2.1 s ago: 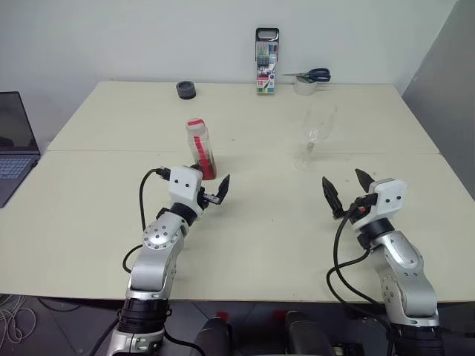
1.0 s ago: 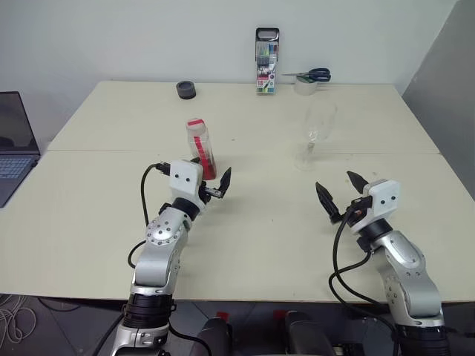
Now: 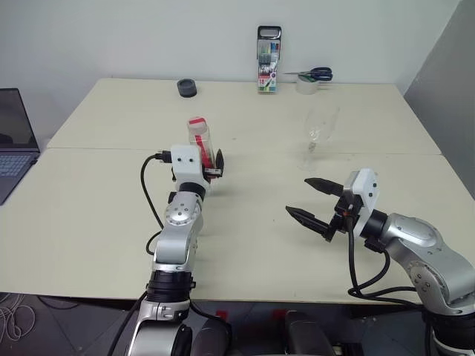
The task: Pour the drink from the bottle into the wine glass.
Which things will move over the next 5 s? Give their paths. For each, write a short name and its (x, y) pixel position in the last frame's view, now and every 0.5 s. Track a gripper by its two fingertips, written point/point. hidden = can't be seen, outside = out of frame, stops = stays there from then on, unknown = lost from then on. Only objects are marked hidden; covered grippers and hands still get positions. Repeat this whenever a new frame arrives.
clear plastic drink bottle with red tape: (203, 150) (203, 150) (203, 150) (203, 150) (203, 150) (209, 154) (236, 168) (264, 182) (280, 192) (279, 195) (279, 190)
bottle cap with red stripe: (197, 123) (197, 123) (197, 123) (197, 123) (198, 123) (205, 129) (235, 142) (265, 156) (284, 166) (284, 171) (284, 166)
left gripper: (183, 146)/(220, 148) (182, 142)/(220, 144) (182, 139)/(220, 140) (183, 133)/(218, 133) (189, 132)/(212, 132) (197, 133)/(220, 137) (234, 149)/(249, 158) (271, 165)/(278, 178) (294, 176)/(297, 192) (296, 179)/(300, 197) (296, 174)/(300, 190)
right gripper: (285, 206)/(304, 180) (283, 202)/(302, 176) (281, 196)/(301, 171) (280, 194)/(300, 168) (280, 193)/(300, 167) (280, 191)/(300, 165) (275, 182)/(296, 159) (270, 173)/(292, 153) (268, 171)/(283, 155) (275, 182)/(283, 159) (285, 175)/(306, 146)

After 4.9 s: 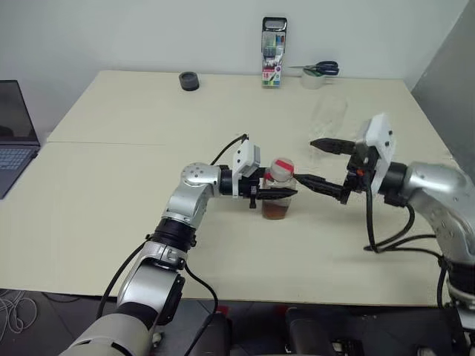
clear plastic drink bottle with red tape: (278, 191) (282, 187) (281, 185) (279, 184) (277, 184) (280, 182) (281, 179) (282, 179) (284, 185) (277, 183) (276, 183)
bottle cap with red stripe: (283, 168) (287, 162) (286, 161) (284, 161) (281, 160) (285, 159) (288, 154) (288, 155) (290, 163) (283, 160) (283, 159)
left gripper: (295, 175)/(298, 192) (299, 170)/(302, 186) (297, 169)/(300, 185) (295, 168)/(298, 184) (292, 167)/(296, 184) (295, 166)/(299, 183) (296, 163)/(301, 179) (297, 164)/(301, 181) (299, 171)/(303, 188) (292, 168)/(296, 184) (292, 167)/(296, 184)
right gripper: (292, 175)/(310, 143) (270, 168)/(302, 149) (274, 159)/(307, 142) (285, 163)/(312, 142) (296, 167)/(316, 141) (286, 165)/(312, 140) (272, 151)/(305, 136) (271, 154)/(288, 143) (277, 171)/(285, 151) (281, 169)/(294, 142) (269, 162)/(289, 133)

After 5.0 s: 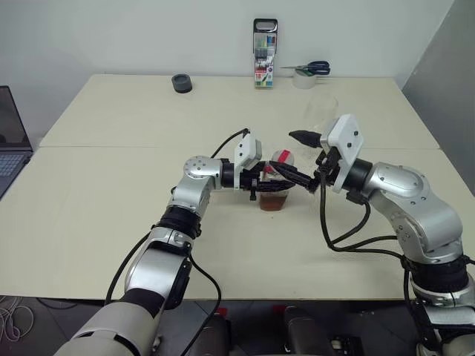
right gripper: (269, 162)/(289, 133) (273, 165)/(292, 138) (281, 167)/(300, 140) (290, 170)/(309, 143) (276, 174)/(295, 145) (271, 170)/(294, 138) (267, 167)/(292, 136) (270, 163)/(296, 134) (274, 165)/(299, 136) (276, 167)/(300, 138) (278, 170)/(301, 141)

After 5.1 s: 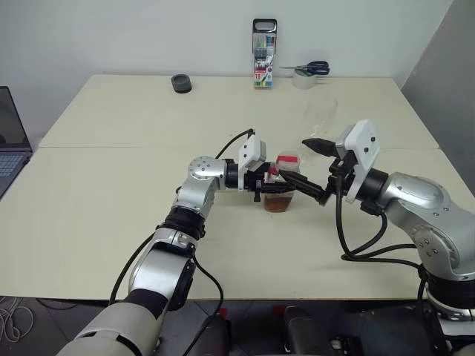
clear plastic drink bottle with red tape: (281, 185) (281, 185) (281, 186) (264, 180) (243, 174) (197, 162) (161, 150) (155, 149) stops
bottle cap with red stripe: (288, 161) (288, 162) (288, 162) (313, 184) (332, 205) (330, 215) hidden hidden hidden hidden (332, 214)
left gripper: (297, 170)/(301, 187) (297, 171)/(301, 188) (297, 171)/(301, 188) (277, 163)/(283, 178) (251, 154)/(260, 168) (196, 142)/(213, 151) (152, 131)/(173, 135) (145, 137)/(169, 141) (146, 154)/(178, 160) (147, 174)/(178, 182) (183, 185)/(206, 203)
right gripper: (278, 171)/(301, 142) (277, 168)/(294, 147) (277, 165)/(289, 151) (302, 184)/(316, 174) (320, 203)/(337, 196) (291, 209)/(315, 191) (251, 196)/(269, 168) (231, 195)/(248, 166) (233, 201)/(248, 172) (257, 205)/(275, 180) (282, 183)/(310, 169)

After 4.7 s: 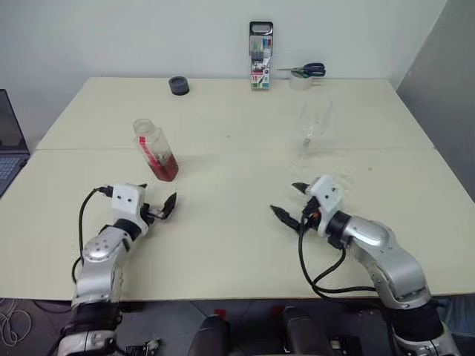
clear wine glass: (312, 129) (313, 129) (311, 129) (307, 129) (266, 140) (238, 151) (235, 152) (233, 152) (232, 153) (235, 152) (240, 152)
left gripper: (147, 183)/(177, 192) (206, 187)/(225, 211) (213, 177)/(229, 204) (212, 175)/(227, 203) (194, 181)/(212, 207) (180, 177)/(200, 202) (176, 166)/(199, 191) (172, 155)/(197, 180) (173, 151)/(198, 176) (168, 184)/(198, 200) (150, 181)/(181, 192)
right gripper: (269, 205)/(291, 184) (291, 168)/(322, 159) (293, 145)/(319, 140) (295, 139)/(311, 135) (257, 155)/(268, 150) (229, 169)/(240, 163) (225, 175)/(240, 164) (221, 181)/(240, 164) (229, 197)/(249, 177) (256, 228)/(268, 198) (249, 214)/(263, 182)

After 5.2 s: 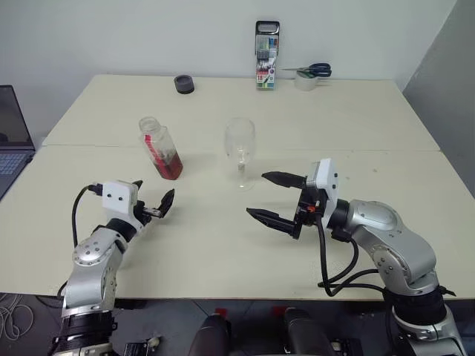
clear plastic drink bottle with red tape: (161, 148) (161, 148) (161, 148) (159, 147) (166, 142) (188, 121) (202, 110) (203, 102) (203, 92) (202, 88) (200, 87)
left gripper: (142, 180)/(174, 188) (142, 157)/(174, 168) (144, 150)/(177, 160) (151, 144)/(174, 152) (157, 138)/(177, 146) (184, 110)/(197, 126) (207, 95)/(209, 117) (209, 85)/(208, 109) (209, 75)/(206, 99) (208, 70)/(203, 94) (206, 69)/(201, 93)
right gripper: (246, 209)/(261, 175) (242, 217)/(256, 179) (238, 216)/(252, 177) (238, 205)/(252, 170) (241, 198)/(258, 164) (255, 179)/(276, 150) (260, 167)/(284, 141) (260, 165)/(284, 138) stops

